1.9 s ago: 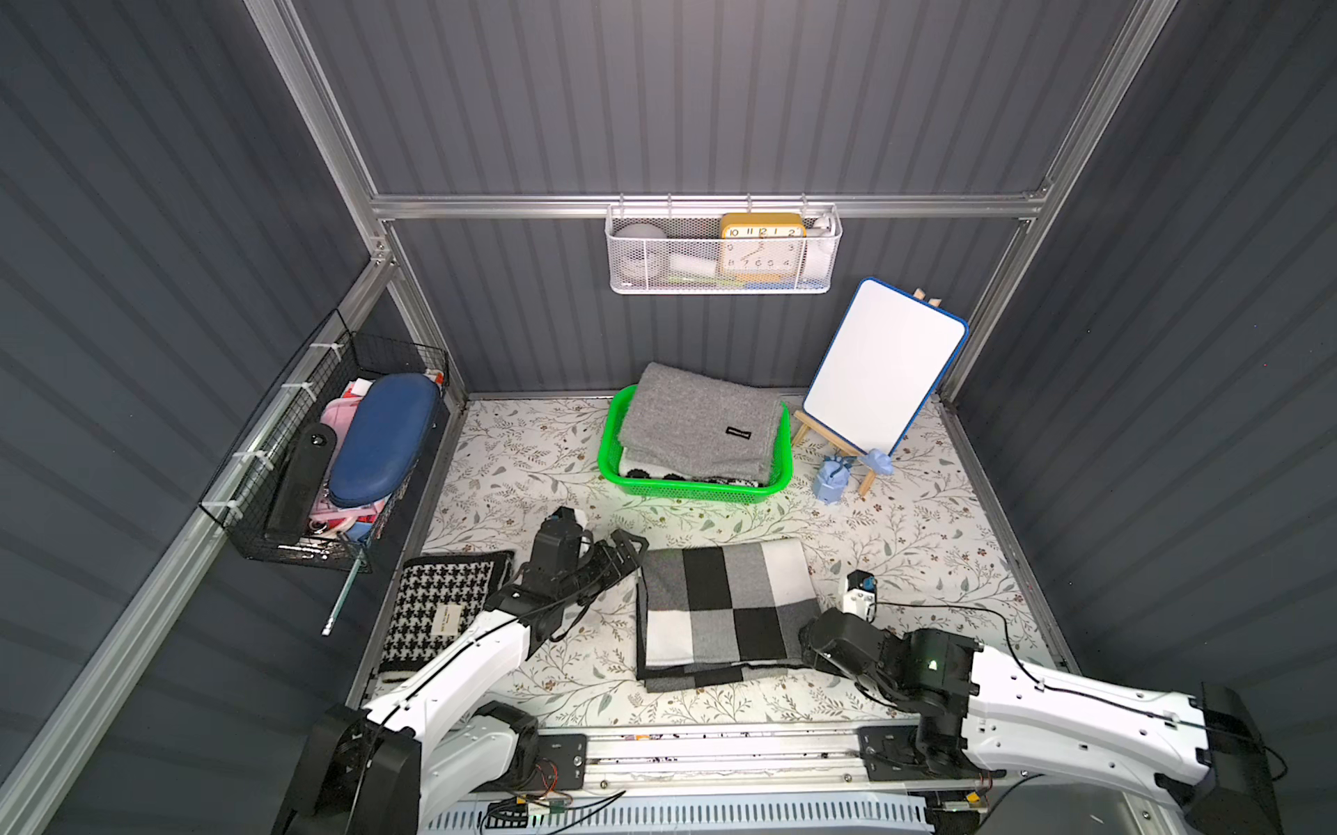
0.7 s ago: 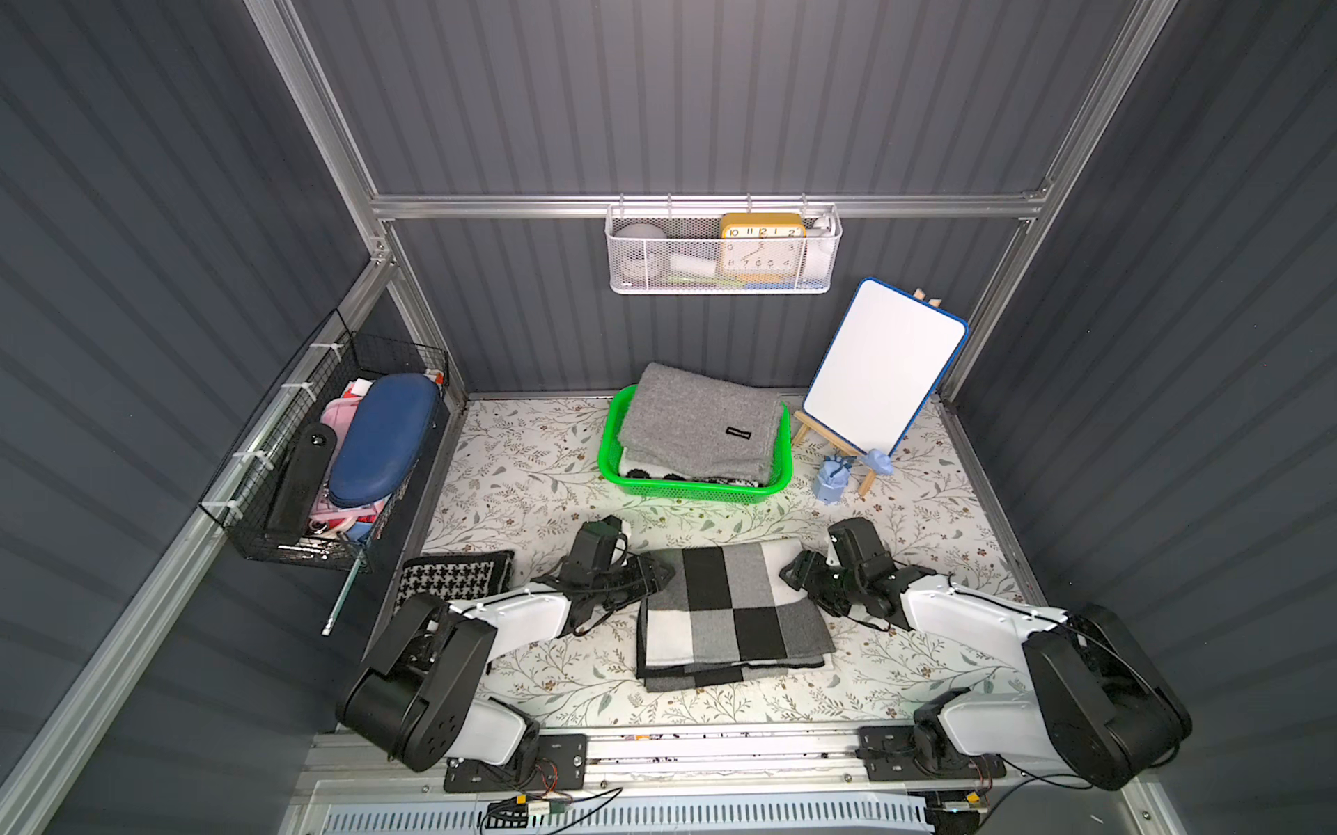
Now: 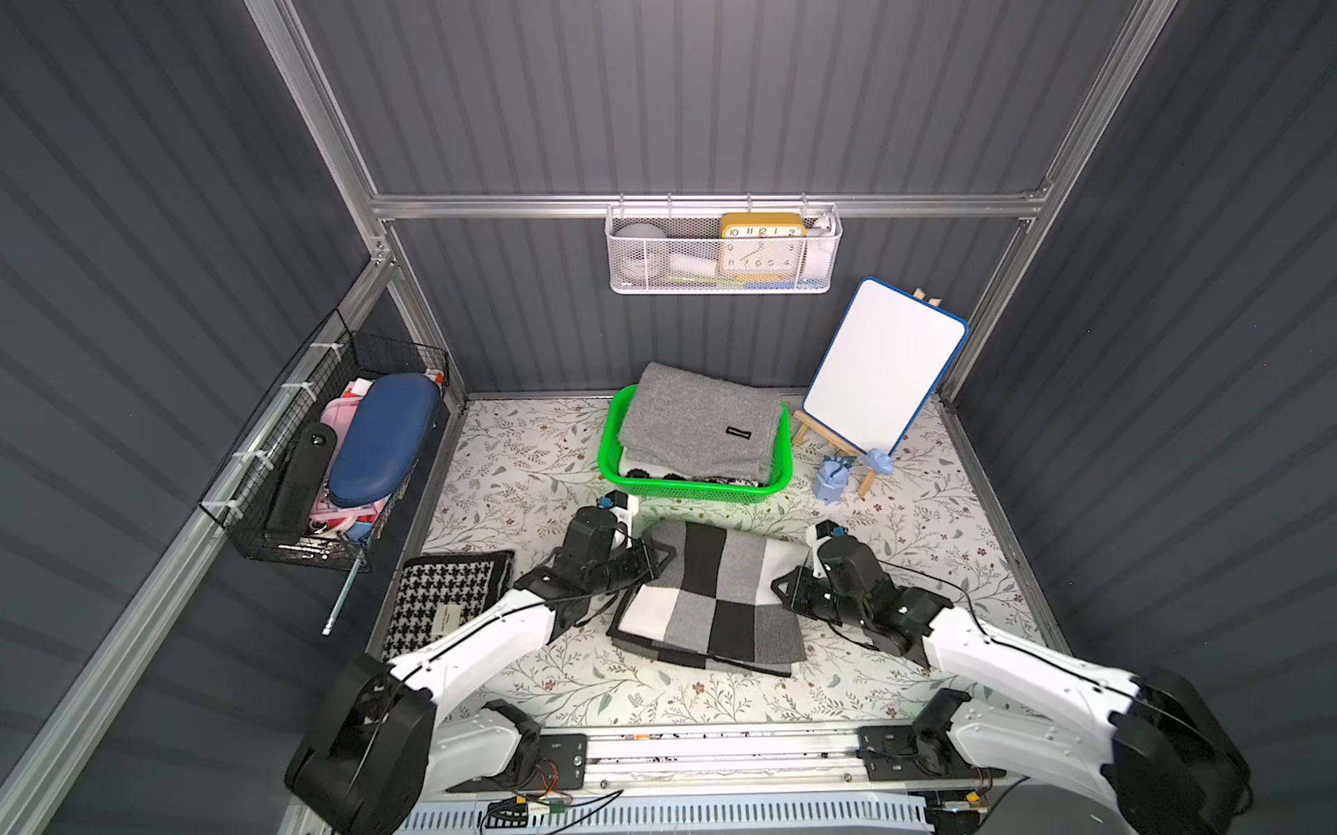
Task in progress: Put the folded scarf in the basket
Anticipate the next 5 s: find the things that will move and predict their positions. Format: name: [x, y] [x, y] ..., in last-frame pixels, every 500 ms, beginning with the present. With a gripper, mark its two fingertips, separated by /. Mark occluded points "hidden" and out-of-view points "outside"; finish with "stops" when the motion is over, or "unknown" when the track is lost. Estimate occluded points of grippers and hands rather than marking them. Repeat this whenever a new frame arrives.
black, grey and white checked scarf: [712, 597] [722, 494] [708, 450] [702, 426] stops
black and white houndstooth scarf: [445, 612] [445, 612] [445, 612] [445, 612] [445, 612] [445, 612] [445, 612] [445, 612] [452, 604] [499, 587] [591, 594]
robot's left gripper: [670, 552]/[672, 551] [661, 440]/[664, 439] [641, 388]/[644, 387] [643, 379]/[655, 375] [606, 383]/[647, 369] [565, 489]/[610, 471] [529, 545]/[573, 518] [488, 555]/[532, 525] [481, 576]/[506, 552] [524, 553]/[524, 552] [695, 600]/[700, 599]
robot's right gripper: [776, 584]/[778, 585] [783, 500]/[786, 501] [764, 424]/[766, 425] [761, 410]/[763, 411] [761, 393]/[789, 399] [761, 478]/[789, 477] [833, 560]/[861, 564] [843, 577]/[871, 585] [837, 580]/[864, 588] [835, 580]/[862, 589] [831, 587]/[856, 597]

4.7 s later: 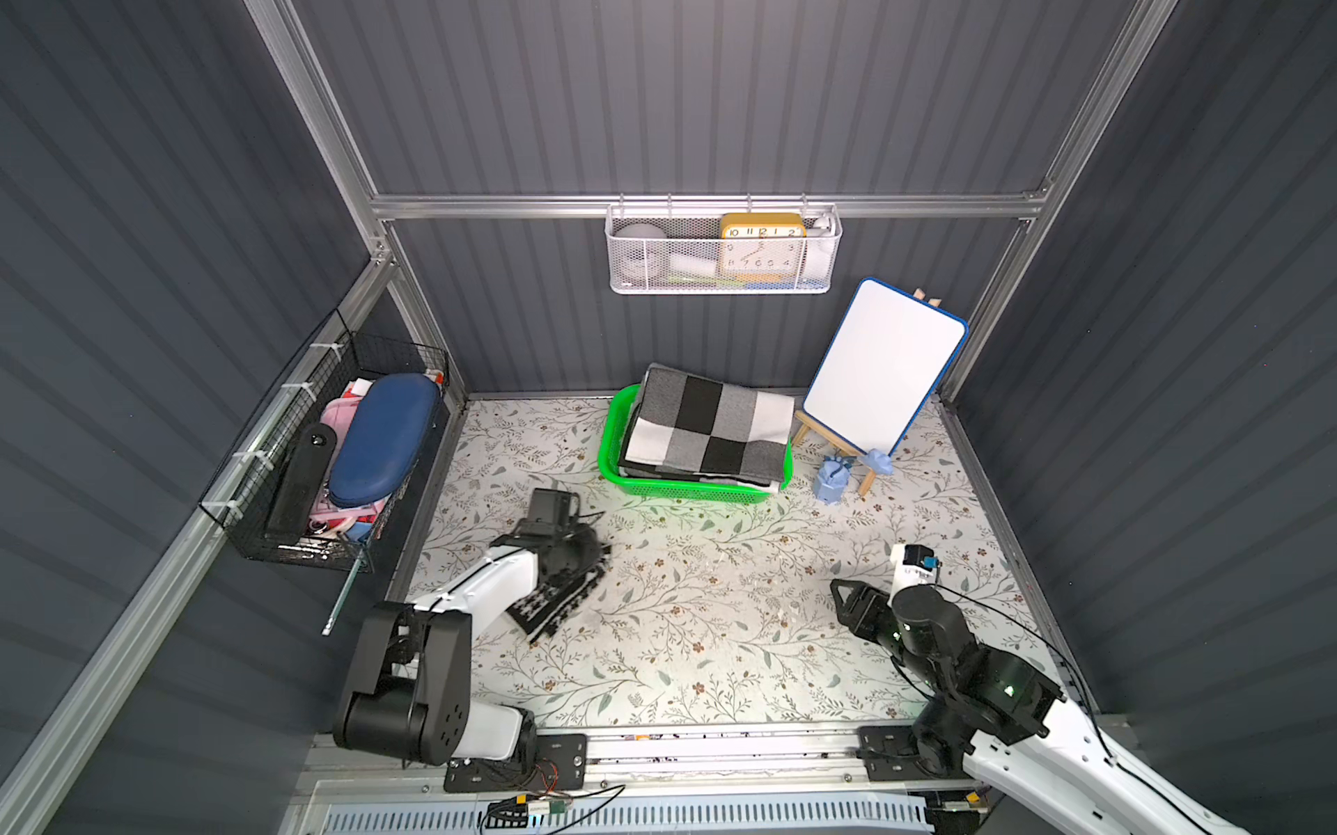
black and white houndstooth scarf: [535, 578] [629, 605] [698, 624] [698, 624] [698, 624] [698, 616] [712, 601] [740, 484] [726, 414] [714, 421] [714, 426]
robot's left gripper: [592, 554]/[593, 553] [736, 636]/[772, 637] [695, 593]/[742, 583] [634, 649]/[677, 625] [635, 647]/[678, 622] [659, 631]/[687, 616] [689, 599]/[693, 598] [709, 480]/[713, 479] [697, 399]/[701, 399] [666, 390]/[706, 383] [632, 385]/[678, 381]
robot's right gripper: [832, 582]/[858, 592] [831, 591]/[856, 602] [793, 605]/[819, 615] [731, 610]/[759, 614] [736, 620]/[766, 627] [725, 617]/[742, 622] [742, 604]/[744, 604] [778, 500]/[780, 501] [753, 423]/[756, 424] [735, 427]/[763, 434] [790, 421]/[827, 430]

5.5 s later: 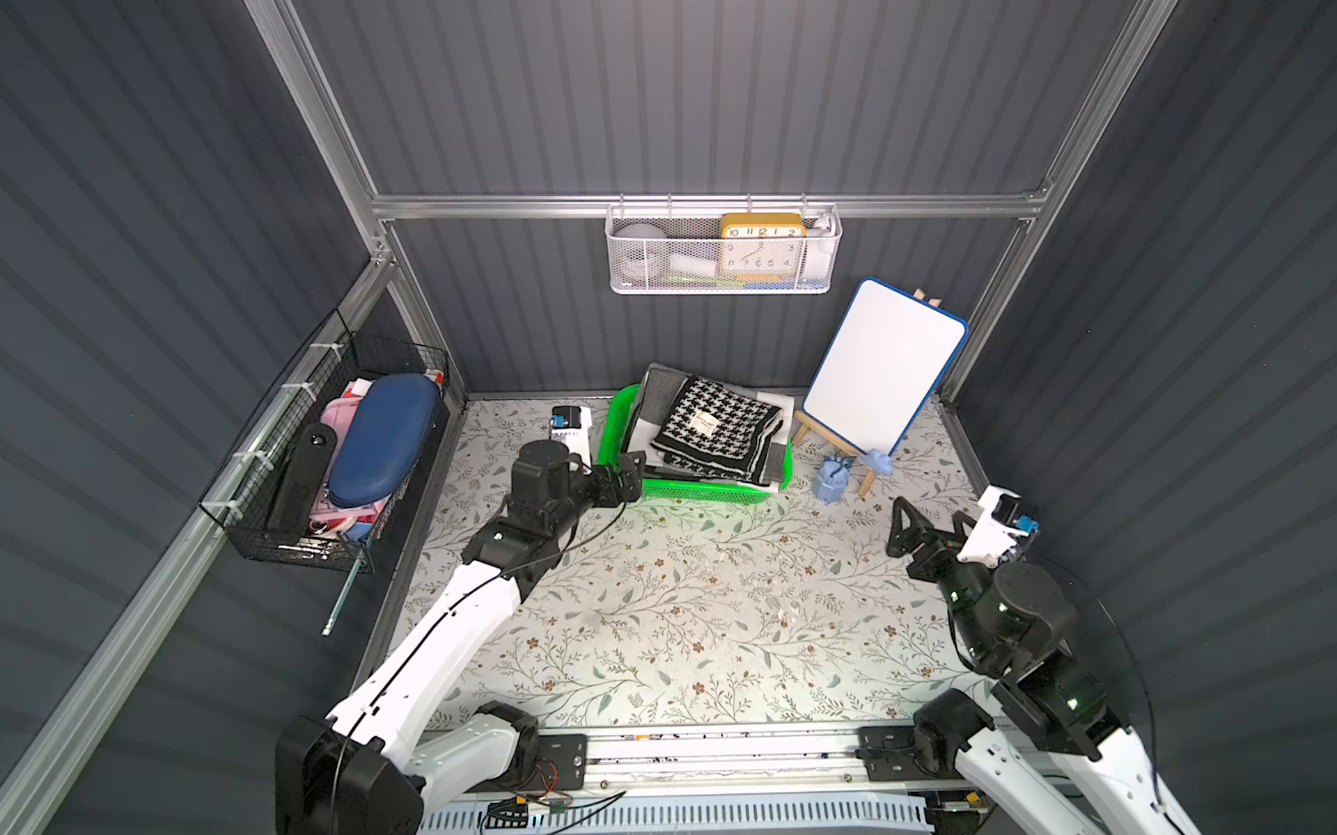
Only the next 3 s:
robot's left gripper: [591, 453]/[641, 453] [545, 502]/[596, 499] [514, 523]/[564, 514] [511, 505]/[561, 498] [524, 498]/[571, 499] stops
robot's right gripper: [895, 498]/[952, 509] [877, 534]/[936, 544] [894, 528]/[950, 543] [879, 507]/[932, 518] [861, 498]/[912, 504] stops

